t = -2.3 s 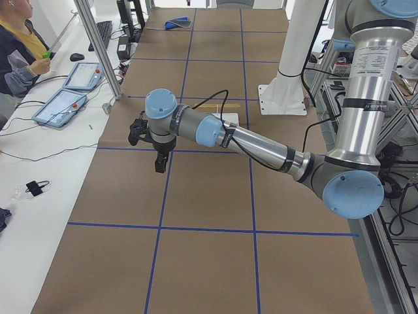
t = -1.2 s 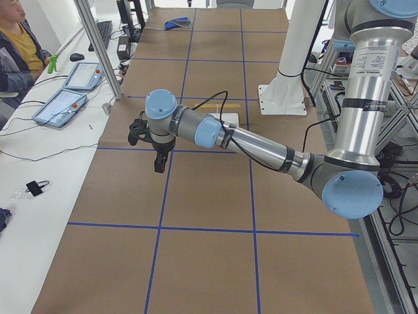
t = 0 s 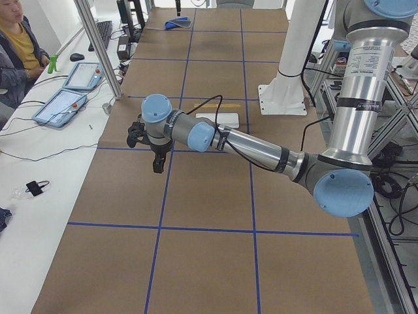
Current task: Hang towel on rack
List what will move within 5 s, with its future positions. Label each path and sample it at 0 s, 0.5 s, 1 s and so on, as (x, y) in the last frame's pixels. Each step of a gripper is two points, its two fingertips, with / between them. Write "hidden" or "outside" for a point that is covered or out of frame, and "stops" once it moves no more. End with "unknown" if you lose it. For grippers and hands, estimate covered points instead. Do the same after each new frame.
robot's left gripper: (160, 170)/(166, 150) (160, 169)/(165, 149) (160, 168)/(165, 148) (159, 168)/(165, 148) (160, 167)/(165, 147) (159, 167)/(165, 147) (159, 167)/(165, 147) (159, 166)/(165, 146) (160, 156)/(163, 136) (162, 137)/(162, 117) (171, 106)/(167, 88)
robot's right gripper: (178, 17)/(177, 10) (174, 22)/(173, 15) (175, 22)/(174, 15) (174, 22)/(174, 16) (175, 23)/(175, 17) (178, 26)/(178, 20) (179, 25)/(179, 23) (176, 23)/(176, 22) (167, 14)/(167, 14) (169, 11)/(169, 11) (176, 19)/(176, 19)

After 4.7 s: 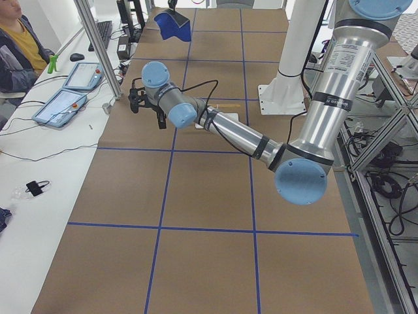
blue towel: (173, 26) (179, 34) (185, 43) (181, 46) (176, 47) (170, 49) (171, 49) (175, 57) (182, 70) (188, 83) (202, 86)
robot's left gripper: (163, 126)/(162, 107) (175, 98)/(170, 80) (180, 84)/(171, 69) (184, 72)/(169, 62) (190, 68)/(175, 61) (190, 69)/(176, 63) (186, 69)/(183, 68) (184, 69)/(184, 69) (182, 68)/(182, 67) (192, 72)/(192, 72) (201, 76)/(201, 76)
robot's right gripper: (172, 15)/(172, 14) (178, 23)/(178, 23) (182, 32)/(182, 32) (179, 37)/(179, 37) (172, 40)/(172, 40) (171, 40)/(171, 40) (171, 39)/(171, 39) (171, 42)/(174, 42) (172, 41)/(181, 41) (170, 38)/(180, 38) (173, 36)/(182, 35)

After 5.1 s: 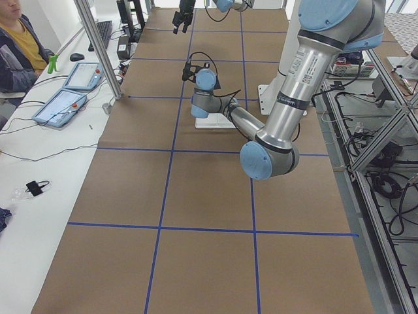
blue towel: (206, 86) (214, 98) (215, 103) (216, 107) (217, 109) stops
robot's left gripper: (203, 76)/(203, 76) (210, 90)/(210, 89) (212, 99)/(212, 98) (210, 105)/(210, 105) (209, 109)/(209, 109) (209, 117)/(210, 114) (205, 124)/(206, 107) (186, 127)/(187, 108) (165, 142)/(164, 122) (144, 170)/(147, 149) (133, 195)/(141, 175)
robot's right gripper: (174, 35)/(183, 34) (178, 32)/(185, 29) (178, 31)/(185, 28) (179, 31)/(185, 28) (179, 31)/(185, 28) (179, 28)/(186, 26) (180, 27)/(186, 25) (180, 24)/(186, 21) (183, 18)/(187, 13) (187, 11)/(190, 6) (190, 6)/(192, 1)

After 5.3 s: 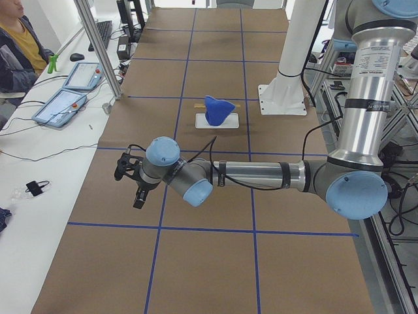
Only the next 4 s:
robot's left gripper: (136, 203)/(144, 181) (146, 190)/(150, 167) (153, 187)/(159, 166) (156, 195)/(164, 175) (161, 198)/(169, 178) (159, 190)/(168, 170) (160, 189)/(168, 169) (158, 188)/(167, 168) (158, 184)/(167, 165)
robot's right gripper: (192, 5)/(194, 0) (198, 6)/(199, 1) (201, 8)/(202, 3) (202, 8)/(203, 3) (201, 8)/(201, 3) stops

